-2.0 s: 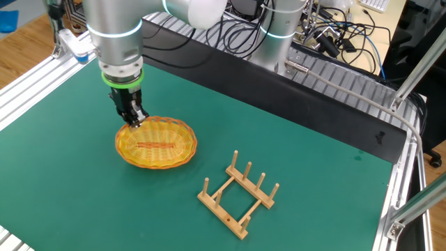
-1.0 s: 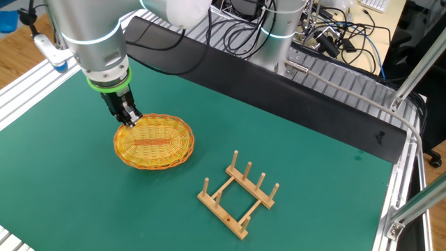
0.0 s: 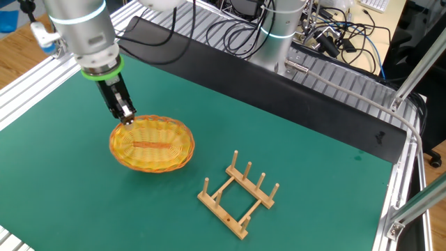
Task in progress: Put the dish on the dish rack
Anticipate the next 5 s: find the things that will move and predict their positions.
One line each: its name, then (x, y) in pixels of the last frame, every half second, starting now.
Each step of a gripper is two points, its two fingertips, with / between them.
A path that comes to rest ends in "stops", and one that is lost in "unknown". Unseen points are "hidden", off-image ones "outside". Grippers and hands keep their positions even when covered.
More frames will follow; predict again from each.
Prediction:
yellow wicker dish: (152, 144) (151, 141) (153, 138) (156, 128) (161, 125) (171, 119) (174, 117) (176, 114) (184, 113) (200, 116) (211, 119)
gripper: (129, 128)/(128, 127) (129, 126)/(128, 125) (130, 119)/(129, 117) (130, 112)/(129, 110) (137, 105)/(136, 104) (146, 99)/(145, 98) (148, 96)/(147, 95) (149, 95)/(148, 93) (152, 97)/(151, 96) (172, 100)/(171, 99) (185, 101)/(183, 100)

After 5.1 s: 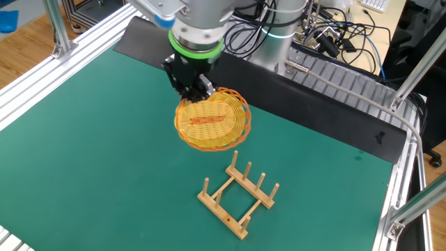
yellow wicker dish: (213, 119) (220, 124) (226, 130) (230, 134) (232, 137) (233, 137) (233, 137) stops
gripper: (186, 102)/(184, 101) (195, 107)/(194, 106) (202, 110)/(201, 108) (207, 116)/(206, 115) stops

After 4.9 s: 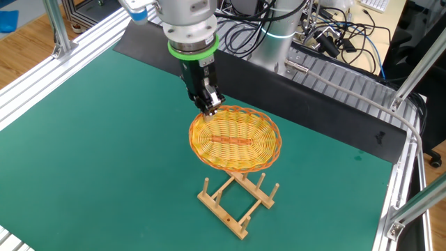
yellow wicker dish: (236, 139) (238, 138) (238, 139) (234, 142) (232, 145) (231, 149) (229, 150) (230, 156) (230, 160) (232, 164) (233, 165)
gripper: (209, 118)/(208, 117) (212, 117)/(211, 116) (211, 118)/(209, 117) (207, 123)/(205, 122) (206, 124)/(204, 123) (207, 128)/(205, 126) (207, 128)/(205, 126) (208, 131)/(207, 130) (208, 136)/(207, 134) (213, 138)/(212, 136) (215, 140)/(214, 138)

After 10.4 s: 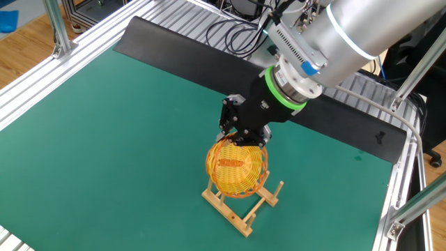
yellow wicker dish: (237, 165) (222, 166) (205, 169) (194, 174) stops
gripper: (222, 143)/(221, 141) (228, 148)/(223, 143) (228, 149)/(222, 142) (228, 152)/(218, 141) (218, 155)/(206, 142) (214, 159)/(205, 145) (206, 164)/(200, 149) (198, 164)/(192, 150) (196, 169)/(192, 156) (195, 174)/(191, 161) (196, 173)/(192, 160)

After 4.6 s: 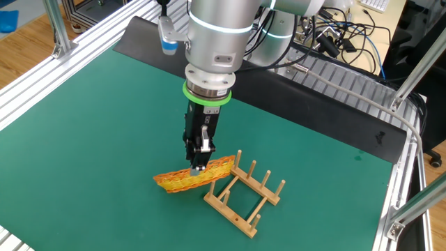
yellow wicker dish: (194, 175) (194, 175) (194, 175) (194, 175) (194, 175) (194, 175) (194, 175) (195, 174) (197, 168) (201, 161) (208, 153)
gripper: (195, 174)/(191, 161) (196, 173)/(192, 160) (199, 172)/(193, 159) (199, 172)/(193, 158) (197, 172)/(190, 158) (199, 176)/(193, 163) (195, 184)/(190, 171) (195, 187)/(190, 174) (194, 182)/(193, 180) (210, 173)/(209, 172) (216, 160)/(216, 159)

